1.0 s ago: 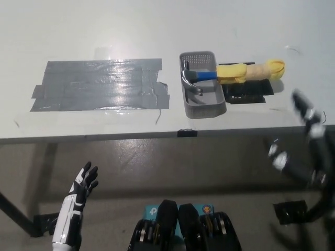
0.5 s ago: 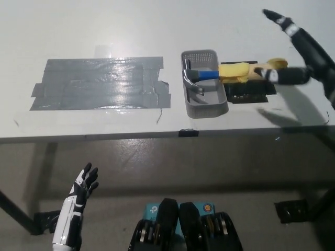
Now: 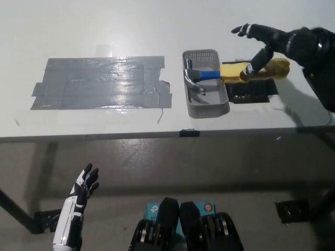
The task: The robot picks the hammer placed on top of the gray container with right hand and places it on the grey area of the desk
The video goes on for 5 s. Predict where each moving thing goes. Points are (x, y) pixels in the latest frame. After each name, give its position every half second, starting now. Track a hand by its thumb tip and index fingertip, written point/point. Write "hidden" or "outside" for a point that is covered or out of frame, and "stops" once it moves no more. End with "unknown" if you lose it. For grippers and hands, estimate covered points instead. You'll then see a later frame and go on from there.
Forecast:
hammer with yellow-wrapped handle: (236, 74) (236, 74) (236, 74) (236, 74) (236, 74) (236, 74) (236, 74) (236, 74) (237, 74) (241, 71) (243, 59)
left robot hand: (84, 171)/(91, 164) (86, 168)/(93, 161) (87, 164)/(94, 156) (88, 161)/(94, 153) (88, 159)/(95, 152) (88, 159)/(95, 152) (88, 159)/(95, 152) (89, 159)/(96, 152) (90, 154)/(97, 147) (89, 152)/(96, 145) (91, 149)/(98, 142)
right robot hand: (242, 77)/(231, 31) (246, 79)/(228, 43) (243, 90)/(224, 58) (237, 94)/(218, 62) (235, 92)/(217, 61) (241, 82)/(223, 50) (248, 82)/(230, 47) (248, 92)/(232, 60) (232, 93)/(221, 63) (232, 92)/(230, 63) (231, 79)/(233, 49)

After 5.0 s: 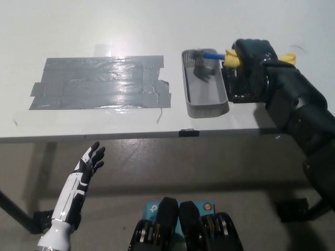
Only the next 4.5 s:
hammer with yellow-wrapped handle: (243, 59) (195, 29) (127, 63) (119, 84) (135, 94) (137, 106) stops
left robot hand: (91, 149)/(98, 142) (95, 149)/(102, 142) (98, 150)/(106, 143) (103, 150)/(111, 143) (108, 149)/(116, 142) (111, 146)/(119, 140) (113, 143)/(121, 136) (114, 136)/(123, 130) (116, 130)/(125, 124) (108, 137)/(116, 131)
right robot hand: (231, 79)/(233, 49) (195, 49)/(185, 16) (132, 83)/(118, 49) (122, 103)/(110, 70) (134, 110)/(124, 74) (135, 113)/(130, 67) outside outside (230, 78)/(251, 19) (233, 158)/(257, 100)

